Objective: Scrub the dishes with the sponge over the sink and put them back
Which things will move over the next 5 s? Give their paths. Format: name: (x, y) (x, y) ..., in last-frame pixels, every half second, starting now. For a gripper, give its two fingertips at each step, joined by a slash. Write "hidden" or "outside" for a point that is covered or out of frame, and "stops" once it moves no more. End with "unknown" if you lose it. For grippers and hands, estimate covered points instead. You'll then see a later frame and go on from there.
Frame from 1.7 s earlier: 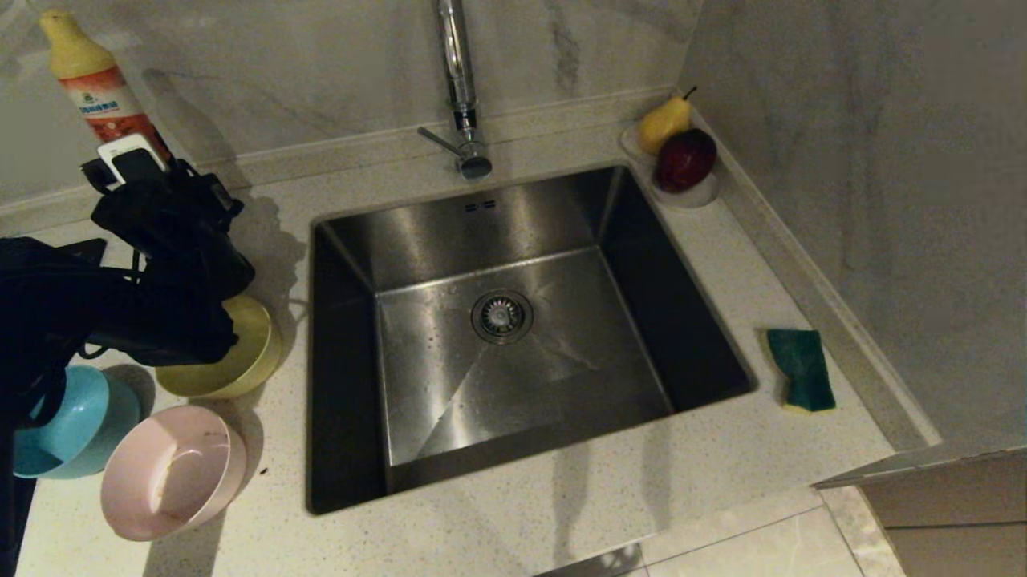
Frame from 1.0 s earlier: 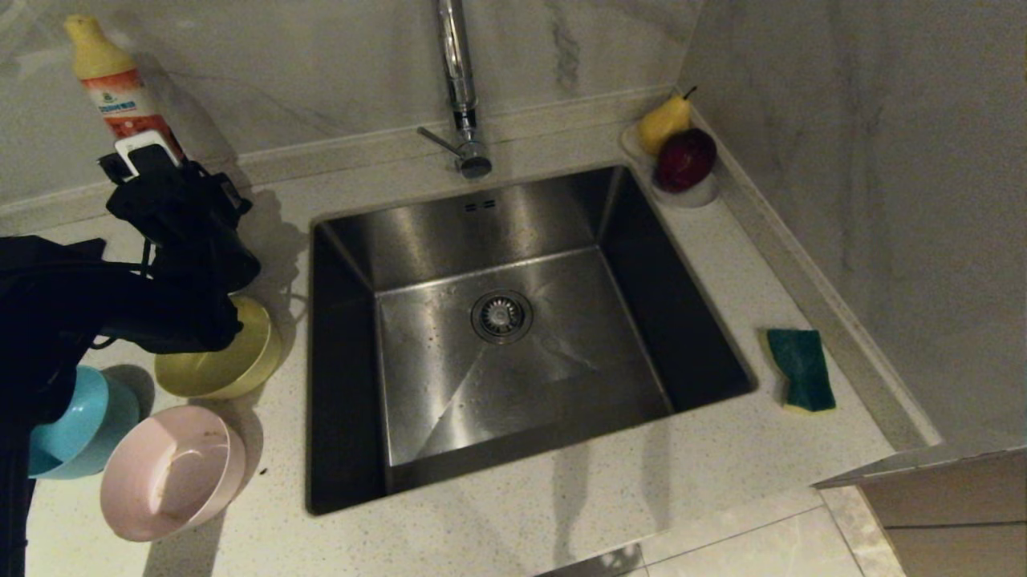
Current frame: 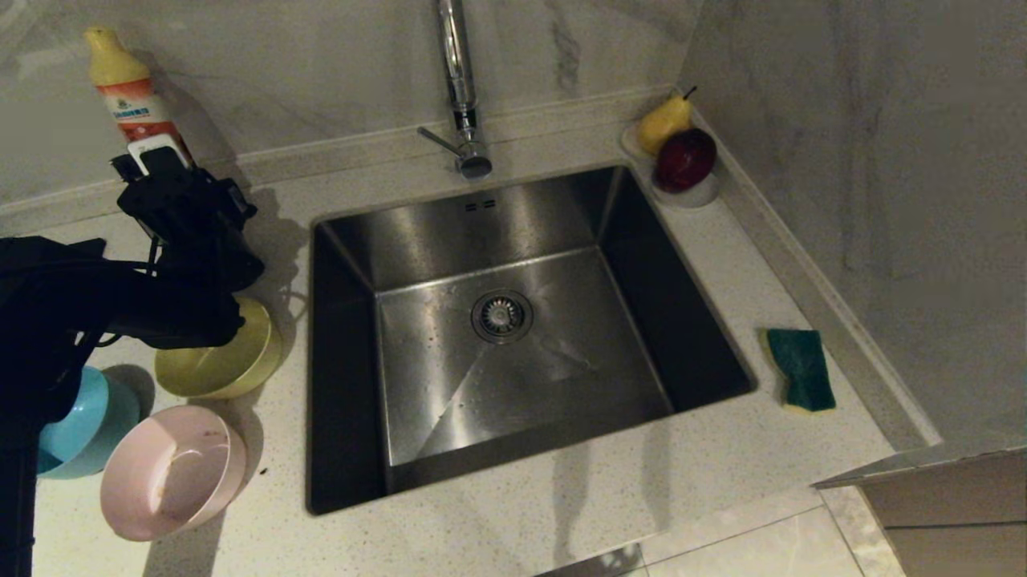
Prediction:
robot's left gripper: (156, 187)/(197, 175) (160, 194)/(200, 182) (144, 197)/(211, 178) (139, 197)/(216, 174) (159, 191)/(203, 178) (159, 184)/(199, 173) (142, 166)/(183, 152) (155, 178)/(195, 164) (169, 188)/(206, 174) (175, 187)/(213, 174) (175, 168)/(213, 154)

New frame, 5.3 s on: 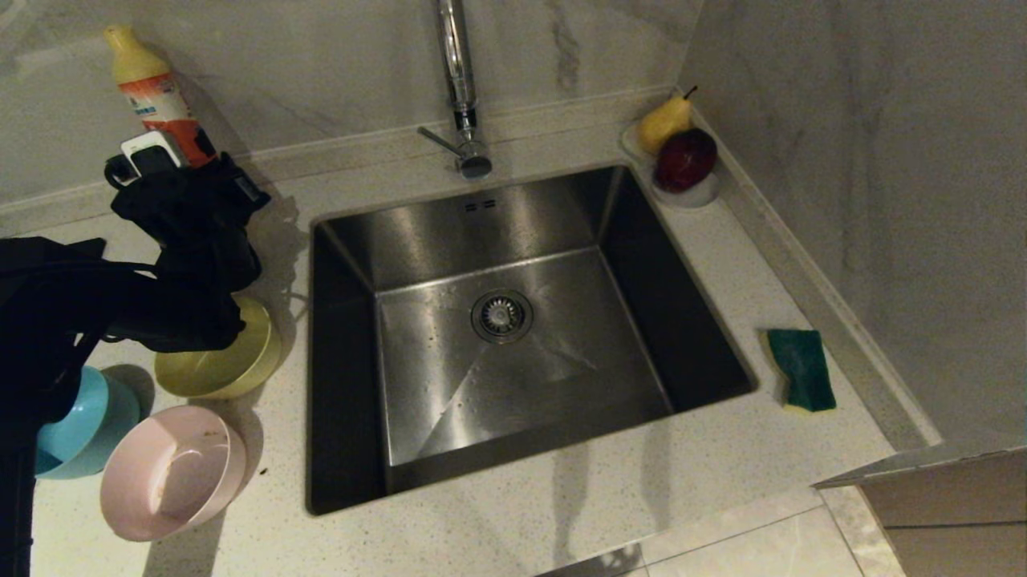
yellow and orange dish soap bottle: (177, 133) (191, 135) (195, 137) (189, 132) (183, 122) (183, 123) (184, 123) (185, 122) (173, 111) (169, 109) (176, 124)
robot's left gripper: (182, 169)/(220, 156) (196, 167)/(233, 156) (201, 172)/(238, 162) (195, 170)/(232, 160) (194, 162)/(231, 152) (184, 157)/(221, 146) (188, 171)/(225, 162) (185, 161)/(223, 152) (181, 152)/(218, 142) (177, 142)/(213, 129) (191, 162)/(226, 150)

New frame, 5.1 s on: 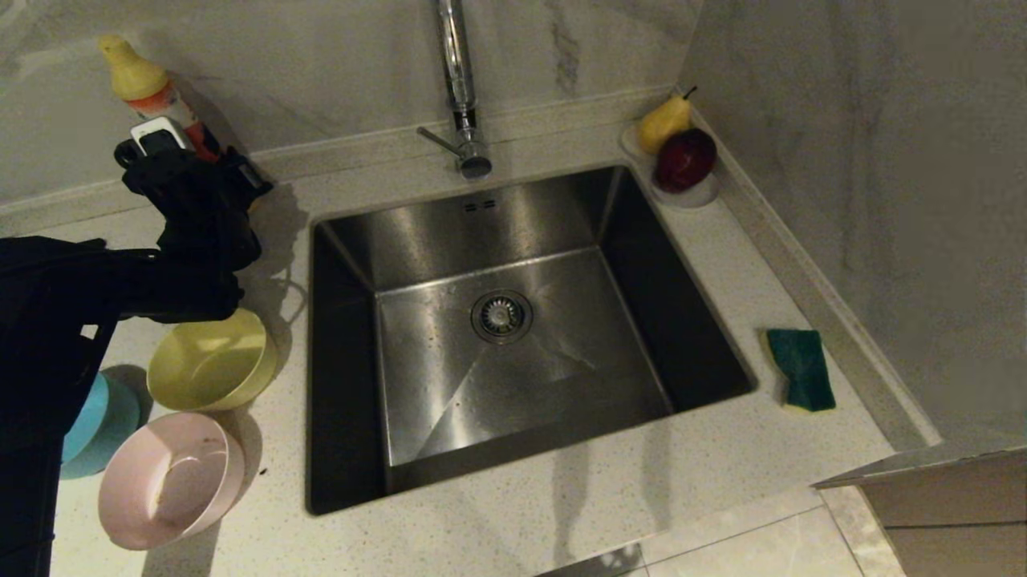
robot's left gripper: (192, 165)/(227, 153) (194, 171)/(233, 158) (175, 165)/(236, 143) (127, 119)/(206, 92) (18, 29)/outside outside outside outside outside outside (115, 234)/(116, 234)

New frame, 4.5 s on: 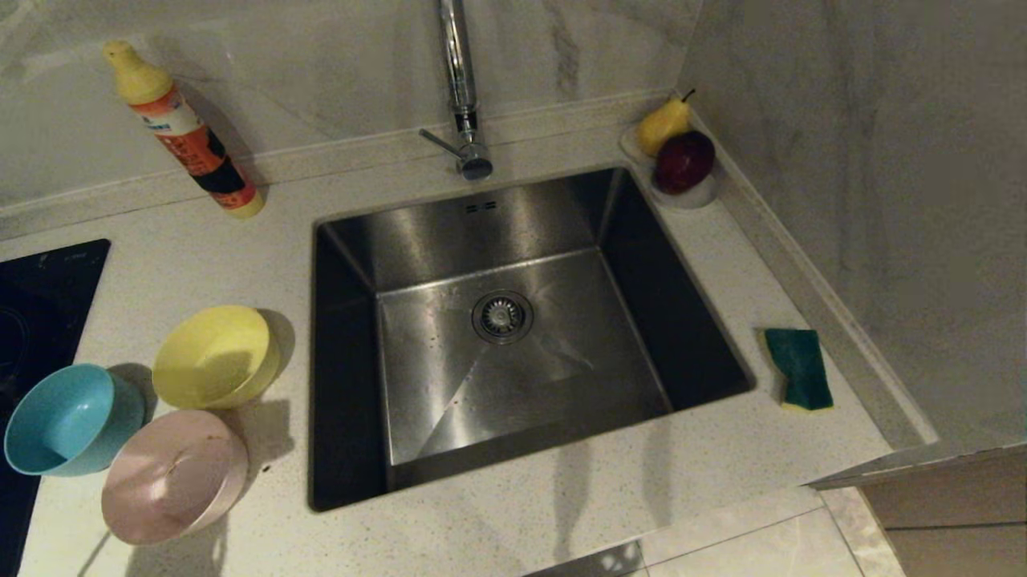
robot's left gripper: outside (125, 225)/(126, 224) (299, 178)/(300, 178) (343, 135)/(343, 135) (381, 103)/(382, 102) (399, 112)/(400, 111) (405, 114)/(405, 113) (418, 119)/(419, 119) (421, 126)/(421, 125) (427, 146)/(428, 145) (416, 147)/(417, 147)

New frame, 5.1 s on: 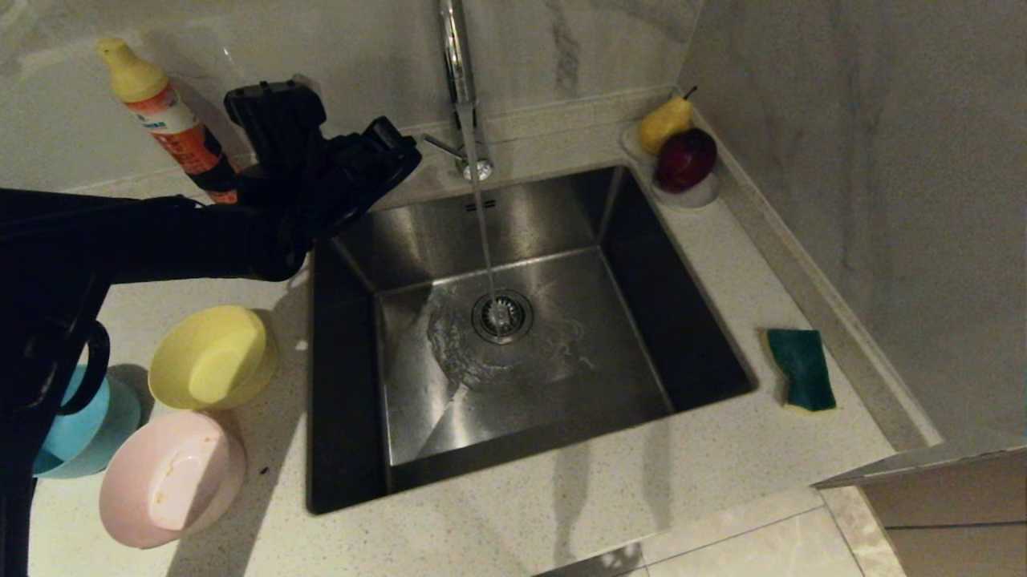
robot's left gripper: (408, 142)/(409, 141) (400, 114)/(401, 113) (415, 114)/(415, 113) (431, 127)/(432, 126) (430, 141)/(431, 140) (365, 68)/(366, 67) (298, 83)/(299, 83) (139, 124)/(141, 123) outside outside outside

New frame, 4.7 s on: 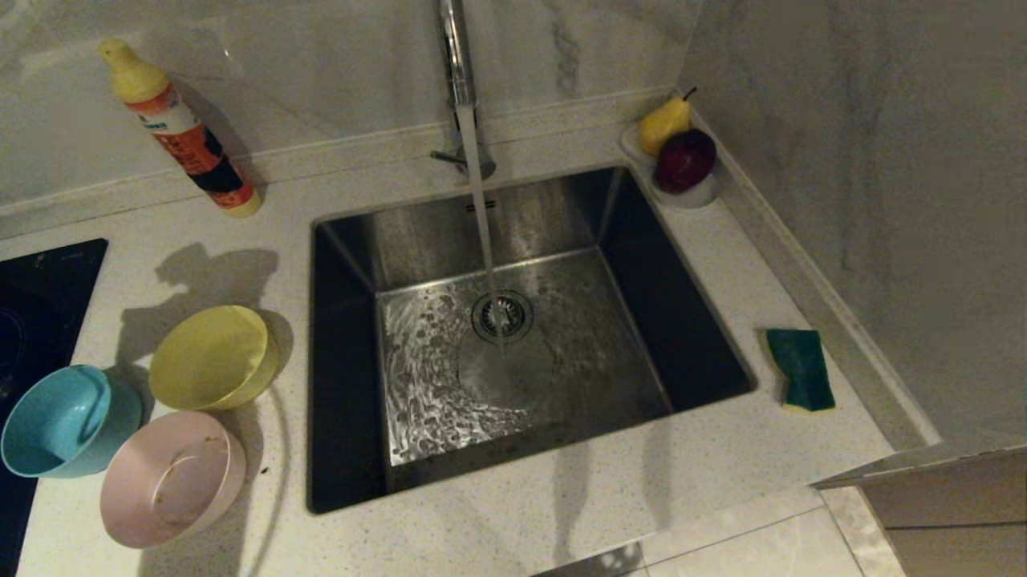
robot's left gripper: outside (14, 283)/(15, 282) (22, 287)/(23, 287) (21, 203)/(22, 202) outside outside outside outside stops

